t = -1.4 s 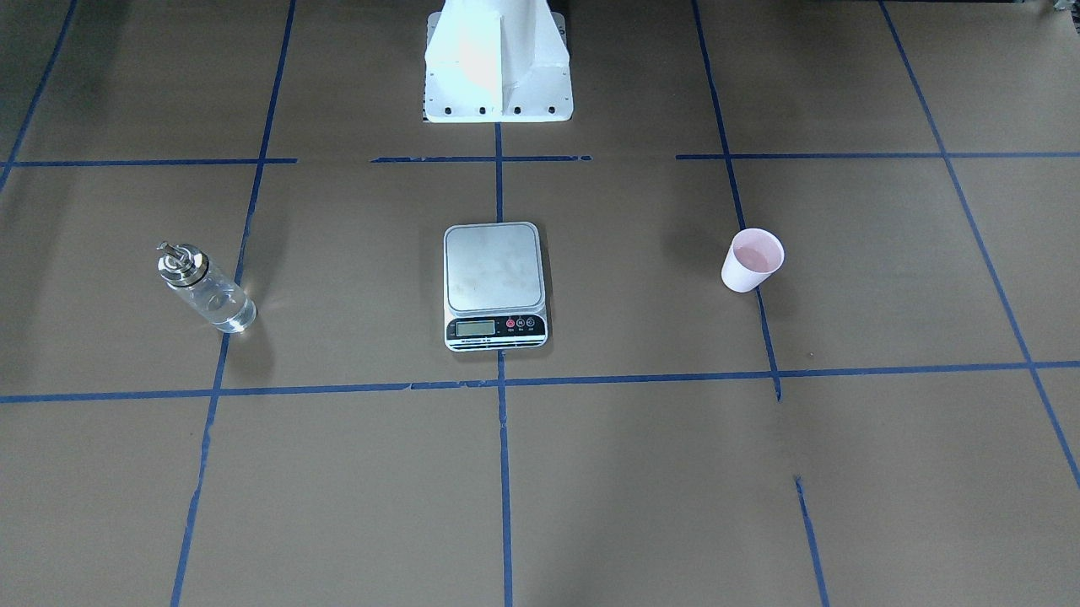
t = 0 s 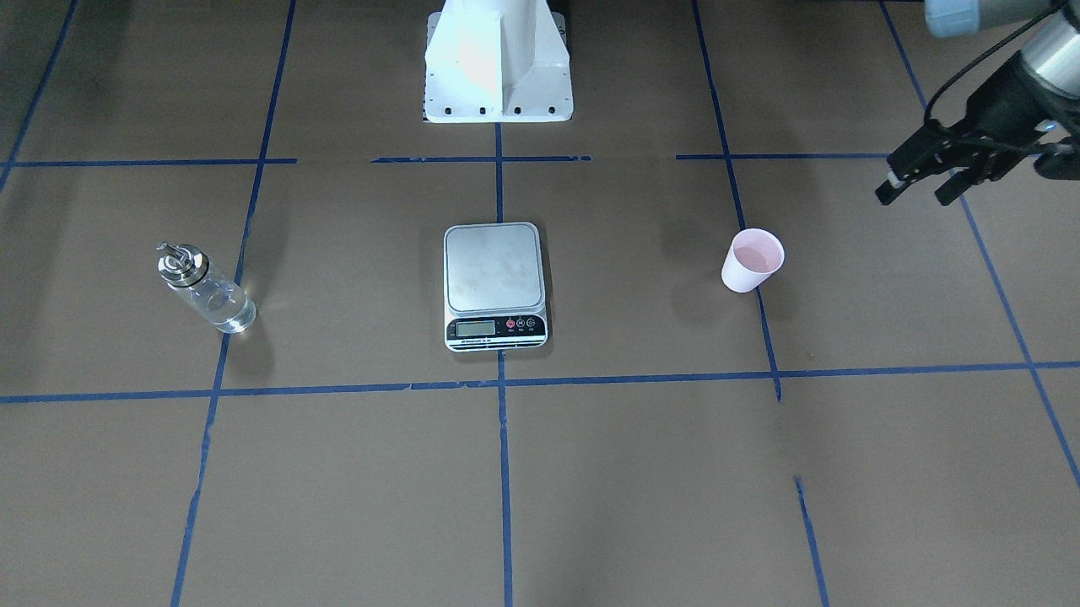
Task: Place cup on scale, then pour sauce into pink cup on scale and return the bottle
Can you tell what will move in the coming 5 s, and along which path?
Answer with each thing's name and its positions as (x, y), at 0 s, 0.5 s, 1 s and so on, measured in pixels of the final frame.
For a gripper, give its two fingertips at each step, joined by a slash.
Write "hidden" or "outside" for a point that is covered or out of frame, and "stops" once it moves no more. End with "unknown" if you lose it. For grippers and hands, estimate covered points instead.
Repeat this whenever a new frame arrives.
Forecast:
pink cup: (751, 260) (751, 260) (751, 260) (751, 260) (751, 260) (751, 260) (702, 247) (651, 233) (601, 219) (563, 230) (528, 243)
robot's left gripper: (934, 202)/(879, 201) (840, 221)/(789, 232) (813, 245)/(766, 258) (805, 247)/(760, 259) (799, 250)/(759, 262) (779, 256)/(763, 261) (765, 244)/(763, 244) (717, 213)/(715, 214) (635, 208)/(633, 208) (531, 230)/(529, 230) (513, 243)/(511, 244)

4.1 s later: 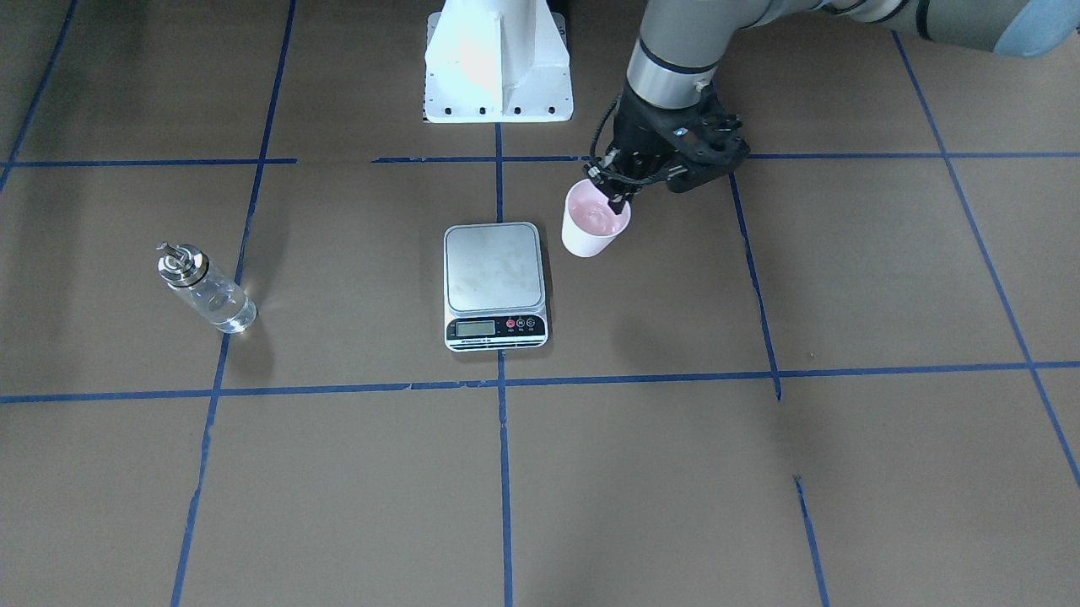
pink cup: (594, 217) (558, 231) (523, 245) (494, 256) stops
robot's left gripper: (619, 208)/(618, 209) (526, 232)/(524, 233) (512, 243)/(511, 244) (516, 244)/(513, 245) (527, 227)/(496, 241) (573, 172)/(512, 187) (667, 164)/(601, 174) (771, 167)/(700, 173) (888, 180)/(810, 177) (980, 206)/(902, 196) (1039, 242)/(963, 228)
robot's right gripper: outside outside outside outside outside outside (10, 113)/outside (156, 143)/(88, 145) (208, 175)/(140, 177) (212, 210)/(145, 212) (217, 240)/(150, 243)

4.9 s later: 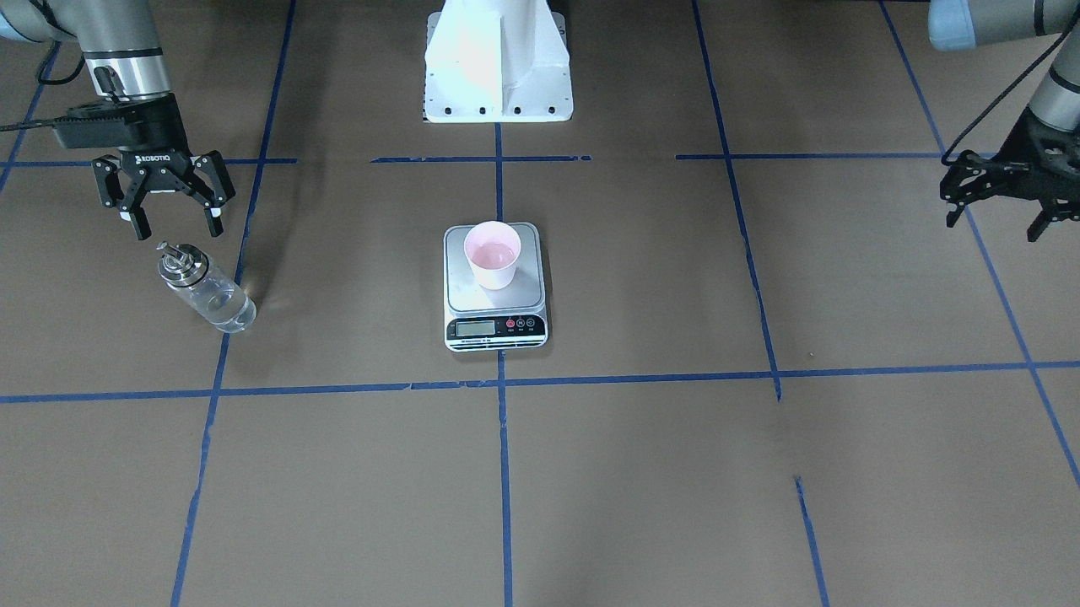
clear glass bottle with metal spout: (208, 290) (208, 290) (208, 290) (208, 290) (208, 290) (208, 290) (200, 289) (190, 287) (190, 283) (253, 274) (290, 277)
robot's left gripper: (1026, 238)/(950, 224) (1056, 248)/(980, 234) (1064, 249)/(987, 235) (1069, 248)/(992, 234) (1070, 247)/(993, 234) (1070, 247)/(993, 234) (1072, 247)/(995, 234) (1074, 247)/(996, 234) (1075, 247)/(998, 234) (1074, 236)/(1001, 221) outside/(1054, 213)
robot's right gripper: (215, 236)/(148, 238) (227, 250)/(160, 253) (245, 265)/(178, 268) (248, 277)/(182, 282) (252, 286)/(186, 292) (248, 290)/(181, 296) (244, 302)/(188, 306) (232, 311)/(184, 316) (216, 306)/(159, 310) (278, 300)/(218, 305) (325, 287)/(270, 288)

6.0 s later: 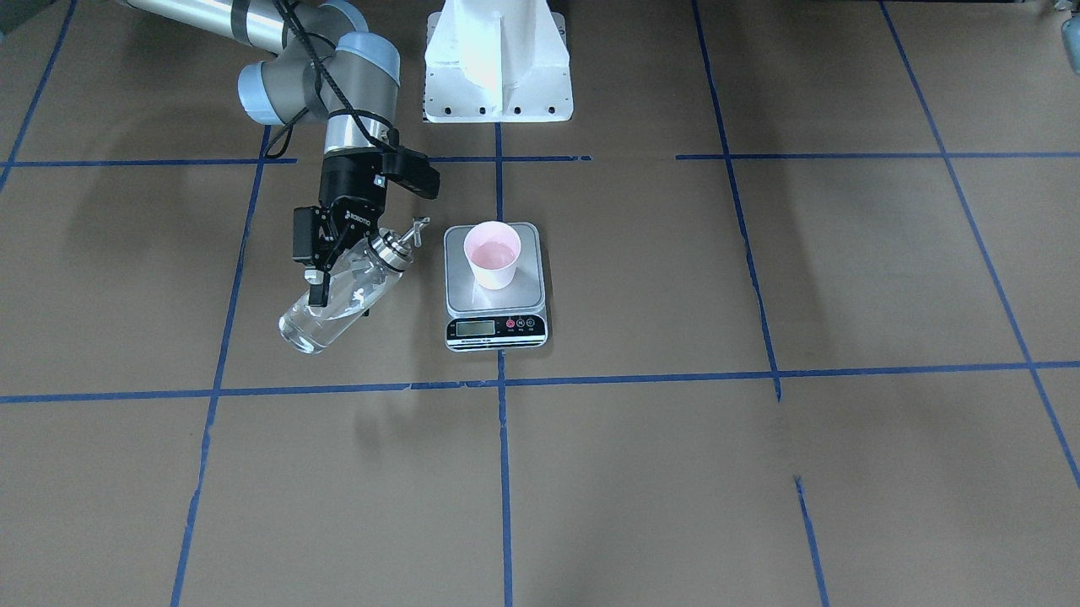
clear glass bottle with metal spout: (348, 292) (354, 280) (361, 269) (370, 260) (379, 253) (374, 251) (372, 251) (373, 256) (377, 263) (366, 269) (347, 274)
robot's right gripper: (355, 317)/(318, 309) (364, 312)/(335, 298) (356, 297)/(341, 276) (363, 284)/(360, 260) (368, 279)/(372, 254) (359, 277)/(368, 253) (353, 273)/(366, 248) (360, 282)/(364, 257) (373, 292)/(360, 272) (387, 291)/(359, 274) (400, 285)/(356, 277)

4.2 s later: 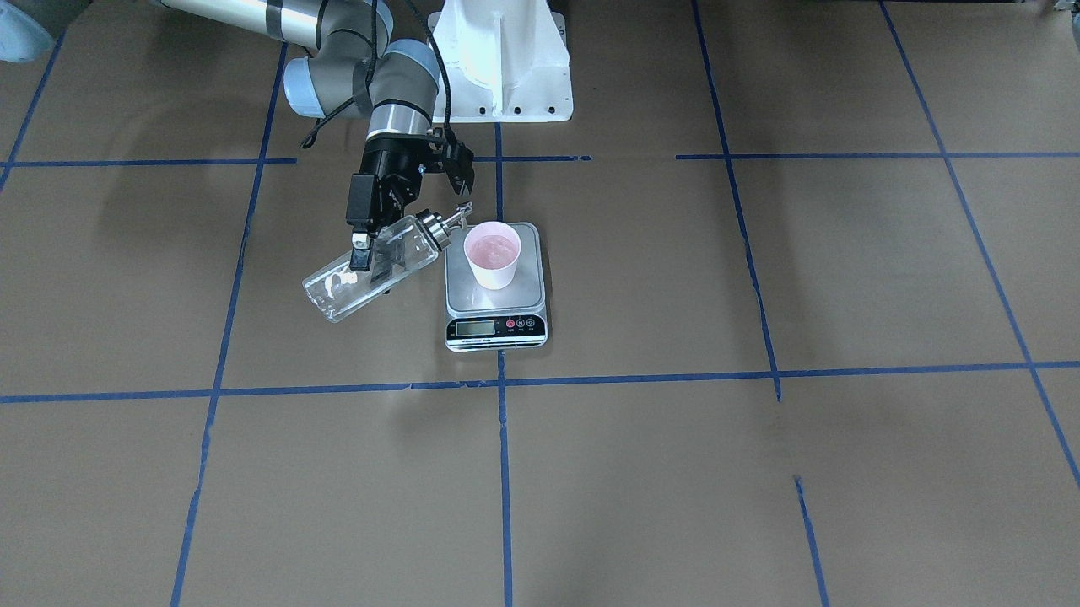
clear glass bottle with metal spout: (378, 266) (358, 271) (339, 276) (319, 281) (260, 300) (198, 320) (198, 313) (200, 305) (202, 298) stops
robot's right gripper: (378, 293)/(359, 274) (395, 287)/(359, 273) (403, 282)/(353, 279) (357, 302)/(303, 305) (269, 338)/(221, 335) (225, 345)/(179, 338) (225, 324)/(178, 314) (227, 319)/(181, 310) (232, 320)/(187, 311) stops

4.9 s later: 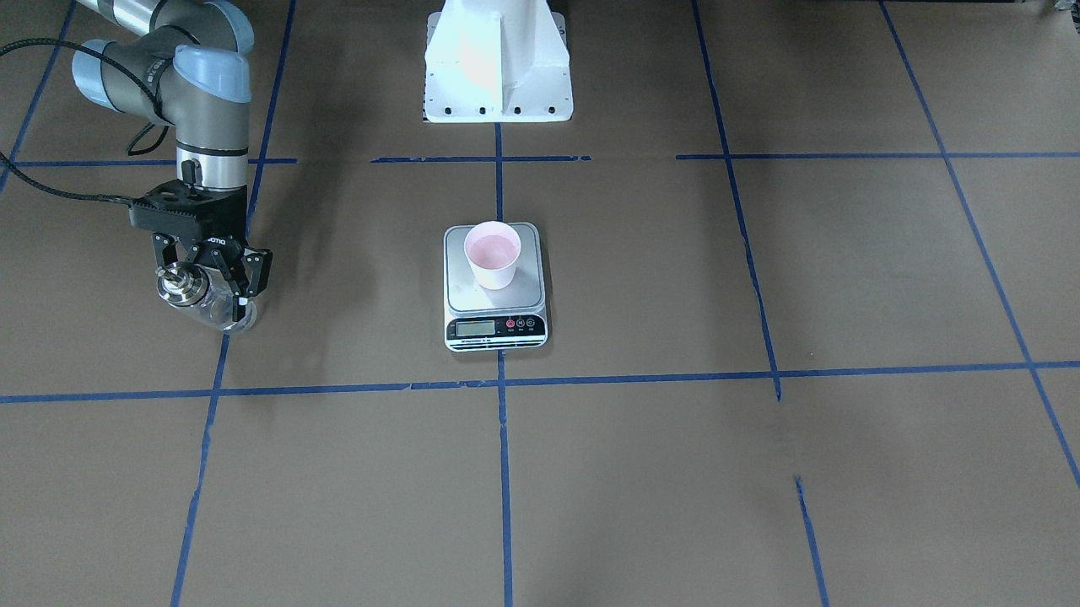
robot's right gripper: (236, 320)/(192, 310) (235, 320)/(191, 310) (238, 318)/(188, 307) (243, 313)/(180, 300) (251, 295)/(189, 284) (263, 238)/(201, 226) (265, 189)/(203, 176) (194, 152)/(121, 141) (17, 182)/outside outside outside

